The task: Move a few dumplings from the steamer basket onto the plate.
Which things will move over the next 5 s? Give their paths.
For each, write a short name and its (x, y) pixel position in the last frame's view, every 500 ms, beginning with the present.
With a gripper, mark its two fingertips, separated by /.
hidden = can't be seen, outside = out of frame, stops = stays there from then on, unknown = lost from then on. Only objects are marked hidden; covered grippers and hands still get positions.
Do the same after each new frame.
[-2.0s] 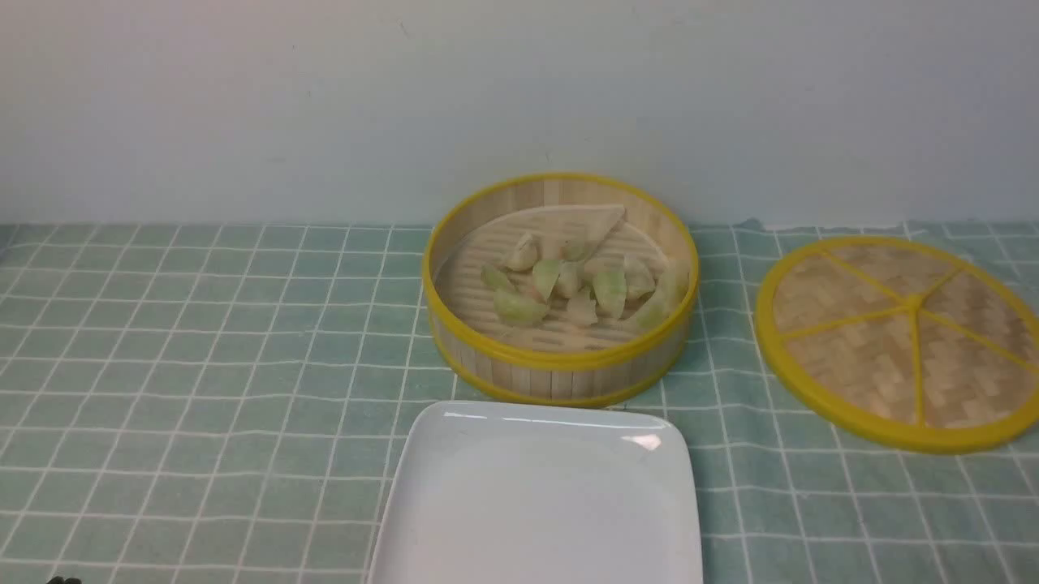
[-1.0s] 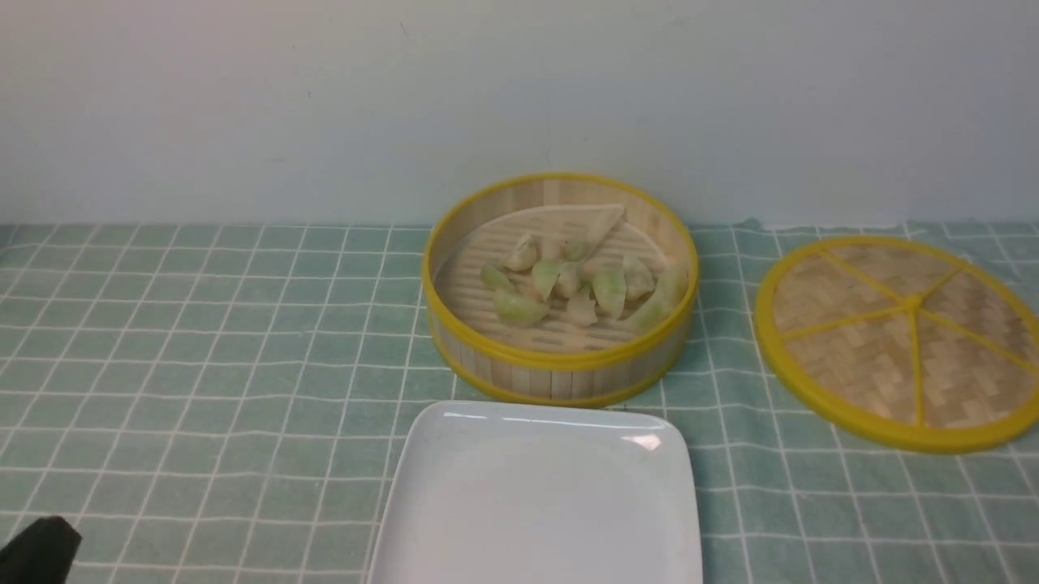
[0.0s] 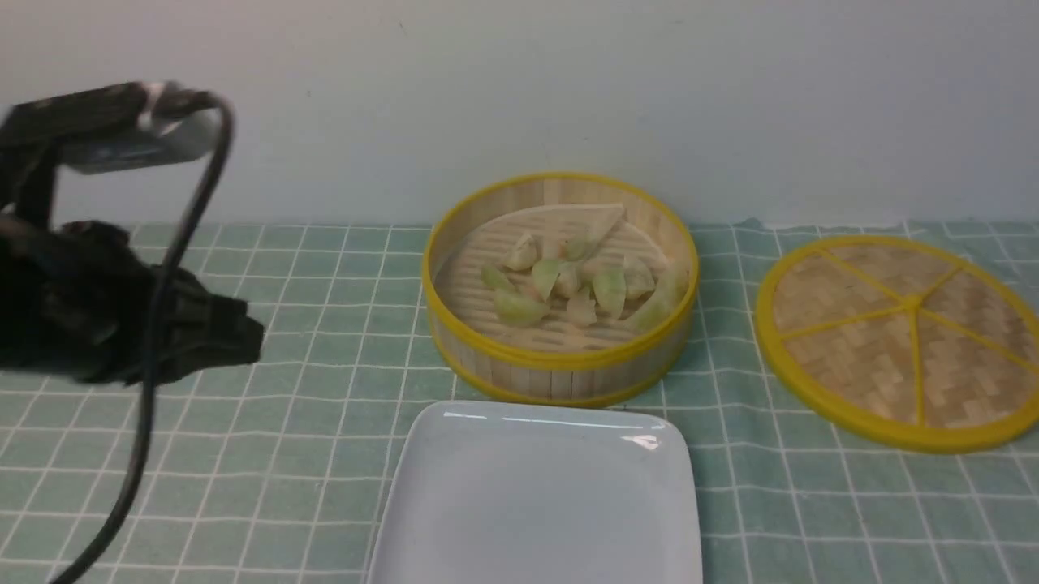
pale green dumpling: (519, 308) (519, 308) (519, 308) hidden (485, 260) (487, 437) (486, 522) (475, 513) (479, 552) (481, 563) (481, 563)
robot's left gripper: (257, 344)/(257, 344) (442, 259)/(442, 259) (509, 279)/(528, 294) (511, 292)/(542, 322) (482, 259)/(517, 284) (487, 362)/(528, 388) (496, 521)/(536, 554) (469, 498)/(511, 531) (456, 479)/(527, 529) (363, 395)/(363, 395) (106, 543)/(106, 543)
robot's right gripper: outside outside outside outside outside outside outside (854, 316)/(854, 316) (836, 304)/(836, 304) (729, 247)/(733, 246) (600, 276)/(634, 253)

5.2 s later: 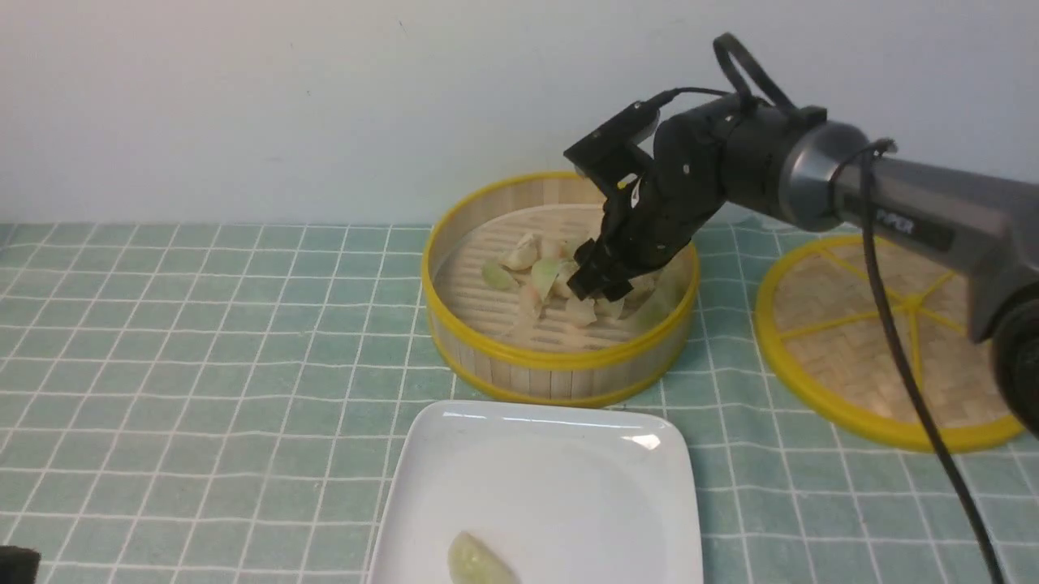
pale green dumpling: (609, 290) hidden (643, 260) (596, 516) (580, 553) stops
robot's left gripper: (32, 566)/(32, 566) outside outside outside outside (21, 450)/(21, 450) (28, 375)/(28, 375) (9, 368)/(9, 368) outside (65, 579)/(65, 579) outside
robot's right gripper: (594, 288)/(628, 260) (595, 293)/(620, 267) (617, 203)/(655, 181) (573, 498)/(608, 473) (545, 444)/(600, 409) outside outside outside stops

